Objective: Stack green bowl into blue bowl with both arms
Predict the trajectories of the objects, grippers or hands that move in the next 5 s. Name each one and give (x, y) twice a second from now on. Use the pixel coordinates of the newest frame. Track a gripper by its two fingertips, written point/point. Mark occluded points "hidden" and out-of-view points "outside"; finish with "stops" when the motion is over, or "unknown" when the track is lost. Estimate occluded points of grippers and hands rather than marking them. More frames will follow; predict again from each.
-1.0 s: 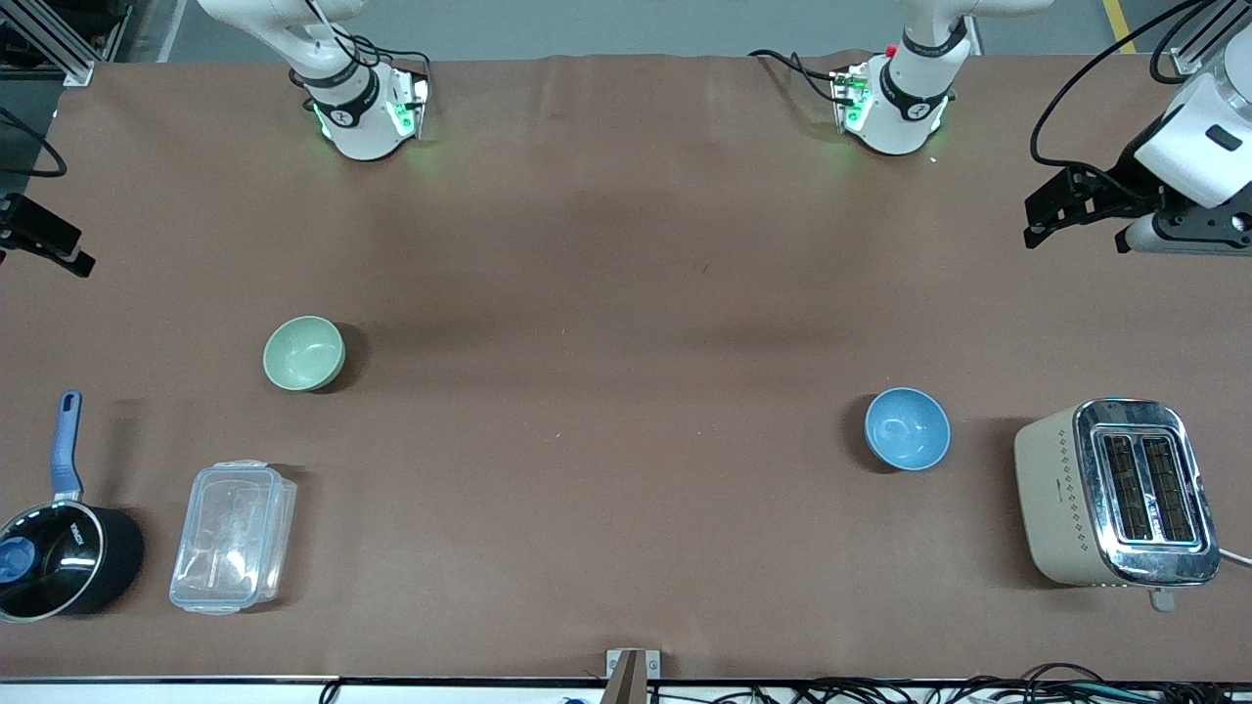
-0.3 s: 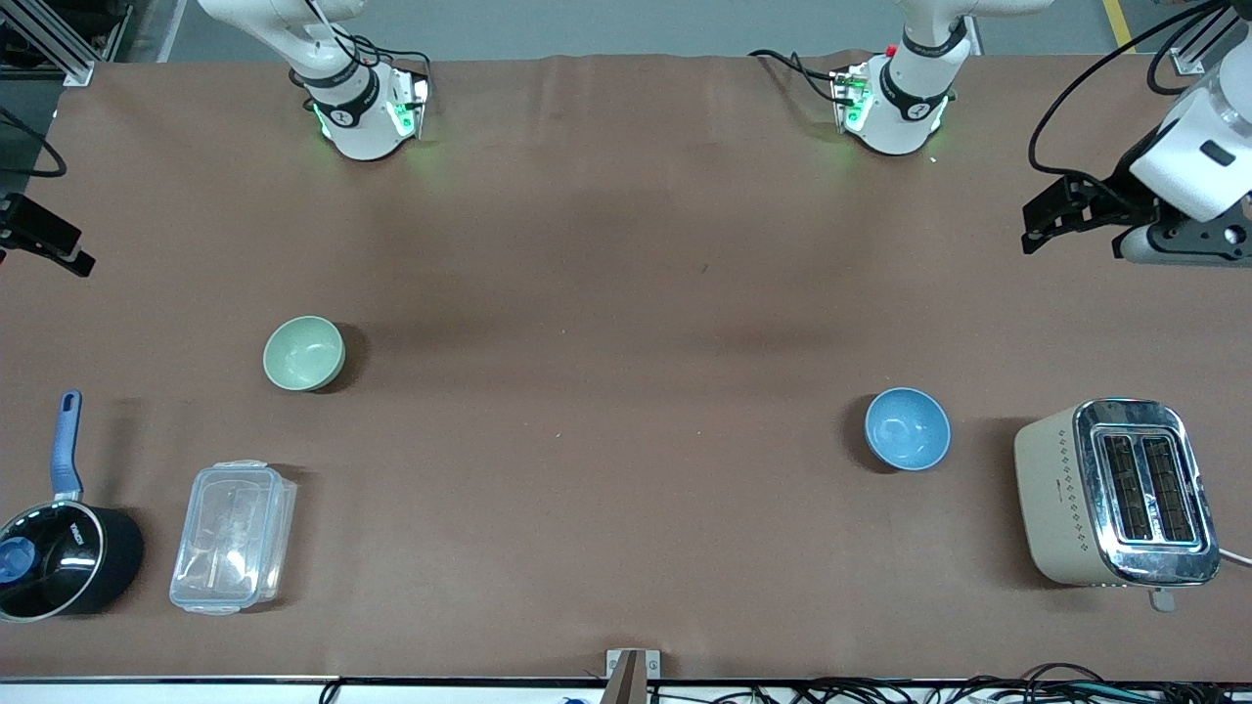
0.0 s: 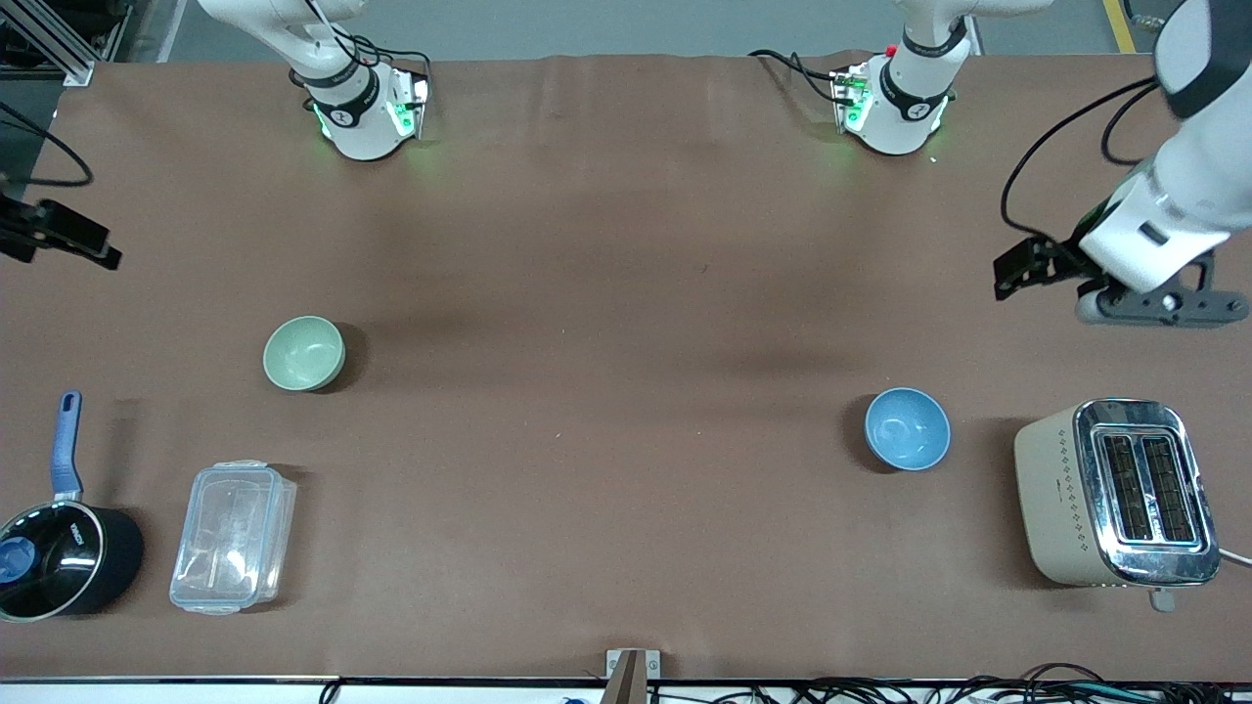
green bowl: (303, 354) (303, 354) (303, 354) (303, 354) (295, 357) (258, 356) (299, 362) (425, 362) (534, 352) (583, 354) (579, 356)
blue bowl: (906, 428) (906, 428) (906, 428) (904, 428) (882, 430) (749, 402) (597, 352) stops
robot's left gripper: (1000, 294)/(1076, 297) (966, 382)/(1032, 383) (927, 421)/(978, 422) (917, 424)/(951, 425) (926, 429)/(929, 429) (784, 406)/(788, 406) (634, 351)/(637, 350) (615, 362)/(627, 360) (698, 397)/(753, 386) (857, 382)/(933, 372) (972, 299)/(1059, 299)
robot's right gripper: (38, 256)/(117, 263) (179, 334)/(237, 339) (225, 354)/(276, 357) (251, 360)/(283, 362) (263, 358)/(267, 358) (214, 356)/(217, 356) (266, 358)/(268, 359) (388, 351)/(391, 352) (513, 340)/(516, 341) (546, 340)/(549, 341) (542, 343)/(545, 344)

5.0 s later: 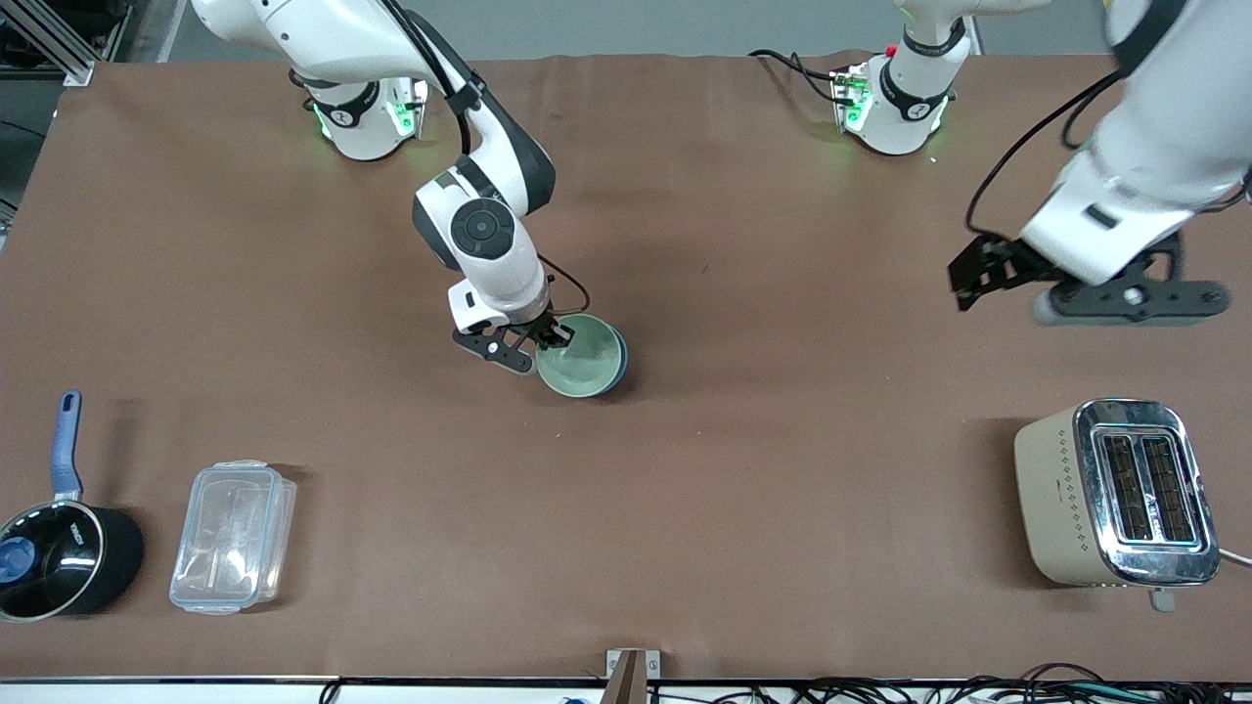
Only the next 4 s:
robot's left gripper: (961, 306)/(1048, 306) (1061, 263)/(1150, 263) (1048, 263)/(1133, 265) (1039, 261)/(1124, 264) stops
robot's right gripper: (542, 343)/(545, 344) (543, 344)/(547, 345) (545, 341)/(552, 344) (509, 343)/(546, 357) (270, 338)/(337, 362) (77, 268)/(159, 285) outside/(32, 255) outside/(58, 267) outside/(59, 265)

